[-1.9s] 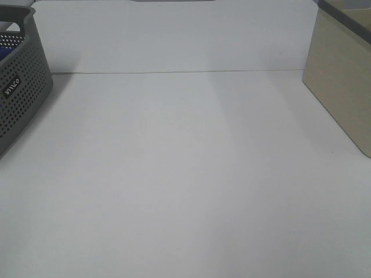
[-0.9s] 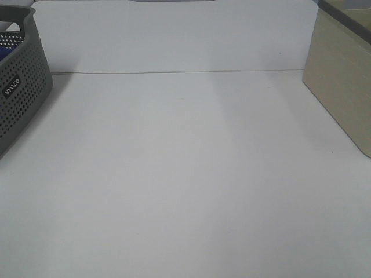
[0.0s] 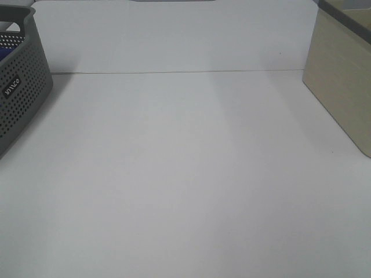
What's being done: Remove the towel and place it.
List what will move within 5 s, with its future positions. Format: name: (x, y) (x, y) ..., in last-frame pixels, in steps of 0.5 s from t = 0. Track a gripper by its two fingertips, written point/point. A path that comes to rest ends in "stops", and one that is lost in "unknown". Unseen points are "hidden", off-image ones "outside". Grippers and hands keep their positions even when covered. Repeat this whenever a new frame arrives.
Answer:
blue towel: (5, 53) (5, 53) (5, 53) (5, 53) (5, 53) (5, 53) (5, 53) (5, 53) hidden hidden (48, 46)

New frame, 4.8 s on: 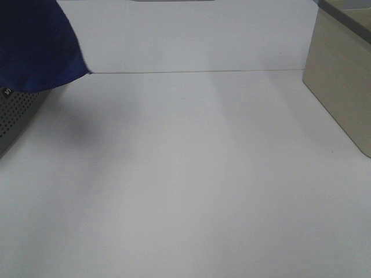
blue towel: (37, 46) (66, 45) (94, 43) (108, 51) (117, 54) (116, 54) (117, 56) (125, 56) (129, 46) (124, 37) (163, 47)
right gripper: outside outside (271, 107)/(299, 82) (204, 96)/(225, 75) (161, 90)/(178, 73) (159, 88)/(171, 79) (164, 88)/(168, 85) (181, 92)/(184, 89) (208, 85)/(210, 83) outside outside

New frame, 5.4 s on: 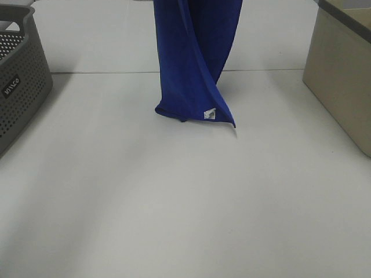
blue towel: (194, 56) (183, 54) (175, 48) (182, 39) (182, 43) (182, 46) (185, 46) (193, 52) (201, 61) (192, 65) (184, 69)

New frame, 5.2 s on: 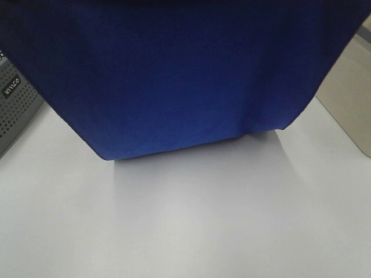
blue towel: (181, 71) (187, 134) (186, 167) (184, 191) (185, 196) stops
left gripper: outside (6, 138)/(8, 133) outside outside outside outside outside outside outside outside (39, 134)/(76, 140)
right gripper: outside (334, 120)/(337, 126) outside outside outside outside outside outside outside outside (288, 121)/(327, 130)

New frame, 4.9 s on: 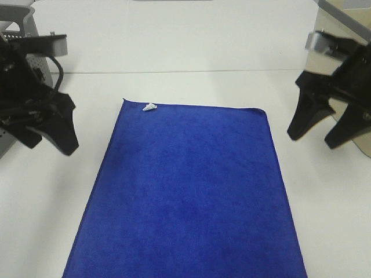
blue towel: (187, 196) (187, 196) (187, 196) (187, 196) (187, 196) (187, 196) (187, 196) (187, 196) (188, 195) (190, 191) (192, 186)
left gripper: (35, 145)/(72, 153) (60, 104)/(94, 106) (83, 98)/(113, 98) (96, 107)/(123, 107) (101, 111)/(127, 111) (104, 110)/(129, 110) (115, 110)/(139, 111) (134, 112)/(151, 113) (137, 111)/(140, 110) (132, 101)/(136, 101) (131, 91)/(134, 90)
right gripper: (292, 137)/(329, 146) (272, 86)/(311, 93) (259, 81)/(295, 87) (255, 94)/(290, 99) (254, 105)/(289, 110) (253, 112)/(286, 118) (244, 114)/(276, 118) (235, 117)/(255, 118) (244, 114)/(247, 114) (242, 96)/(245, 96) (238, 77)/(241, 78)

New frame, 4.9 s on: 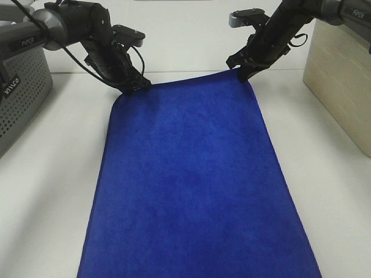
blue towel: (192, 187) (191, 179) (189, 178) (187, 178) (185, 178) (185, 179) stops
left gripper: (129, 93)/(132, 92) (142, 76)/(146, 74) (145, 72)/(149, 69) (146, 71)/(149, 68) (146, 70)/(150, 67) (147, 76)/(151, 73) (143, 75)/(148, 71) (124, 75)/(139, 68) stops
right gripper: (240, 80)/(243, 81) (228, 57)/(231, 60) (225, 58)/(227, 61) (223, 64)/(226, 68) (221, 71)/(224, 74) (221, 70)/(223, 74) (220, 70)/(223, 74) (220, 68)/(227, 76) (223, 65)/(230, 72) (227, 62)/(233, 69) (224, 71)/(227, 75)

